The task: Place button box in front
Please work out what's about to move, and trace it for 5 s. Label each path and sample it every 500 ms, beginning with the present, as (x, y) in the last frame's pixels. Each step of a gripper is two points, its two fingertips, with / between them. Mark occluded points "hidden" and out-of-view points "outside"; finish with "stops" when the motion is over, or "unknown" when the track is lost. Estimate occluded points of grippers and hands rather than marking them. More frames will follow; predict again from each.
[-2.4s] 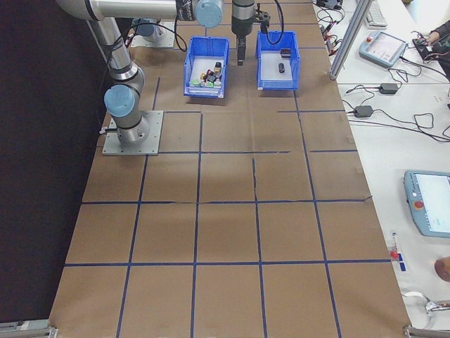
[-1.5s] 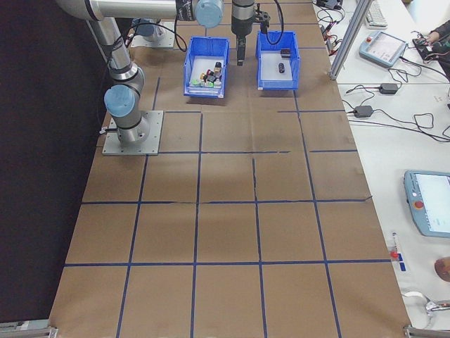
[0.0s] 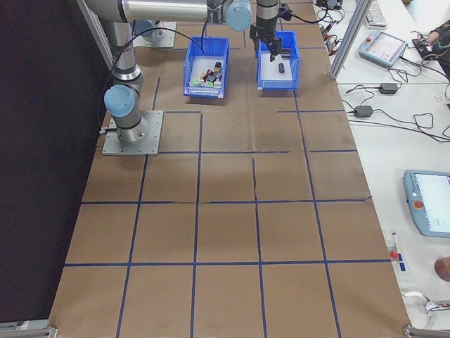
blue bin of buttons: (207, 67) (207, 67) (207, 67) (207, 67) (207, 67) (207, 67) (207, 67) (208, 67) (215, 65) (237, 51) (259, 37)
blue bin with black parts: (278, 61) (278, 61) (278, 61) (278, 61) (278, 61) (278, 60) (280, 59) (286, 62) (292, 70) (289, 87) (285, 104)
robot's left gripper: outside (179, 7)/(196, 12) (176, 24)/(193, 27) (180, 41)/(197, 42) (180, 48)/(197, 49) (182, 50)/(199, 51) (186, 53)/(201, 54) (192, 60)/(194, 60) (196, 56)/(196, 56) (208, 41)/(208, 41) (231, 22)/(231, 22)
robot's right gripper: (258, 50)/(272, 61) (255, 43)/(273, 49) (251, 40)/(269, 42) (246, 43)/(263, 44) (247, 51)/(263, 50) (257, 54)/(260, 54) (261, 52)/(261, 52) (268, 50)/(268, 50) (276, 58)/(276, 58) (278, 76)/(278, 76) (266, 95)/(266, 95)

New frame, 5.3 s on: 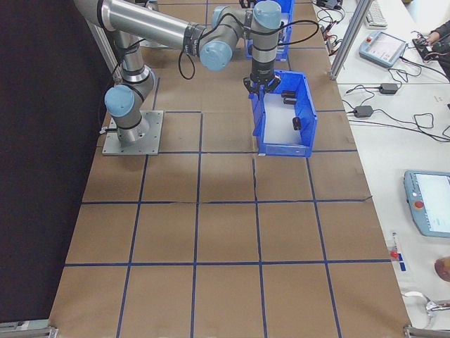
blue bin of buttons: (271, 30) (280, 40) (290, 50) (300, 60) (294, 63) (289, 65) stops
blue bin with black parts: (283, 113) (267, 113) (251, 112) (235, 111) (224, 104) (216, 97) (213, 91) (215, 85) (217, 78) stops
robot's left gripper: (254, 18)/(254, 18) (285, 31)/(286, 31) (286, 46)/(287, 46) (282, 52)/(284, 52) (269, 52)/(284, 50) (268, 46)/(285, 44) (260, 22)/(278, 23) (254, 2)/(267, 9) outside outside outside
robot's right gripper: (260, 99)/(260, 99) (243, 102)/(243, 102) (230, 102)/(230, 102) (213, 99)/(213, 99) (201, 94)/(201, 94) (196, 84)/(197, 84) (196, 79)/(196, 79) (198, 73)/(198, 73) (201, 68)/(201, 68) (203, 66)/(203, 65) (194, 65)/(210, 63)

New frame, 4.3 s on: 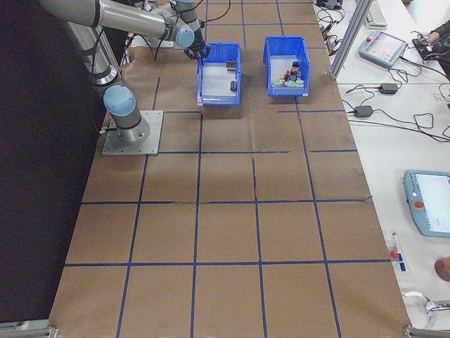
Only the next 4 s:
robot's right gripper: (202, 66)/(202, 66) (200, 66)/(205, 65) (194, 64)/(210, 62) (197, 58)/(214, 56) (208, 54)/(226, 53) (223, 51)/(240, 55) (242, 55)/(253, 66) (258, 51)/(260, 66) (257, 53)/(258, 67)

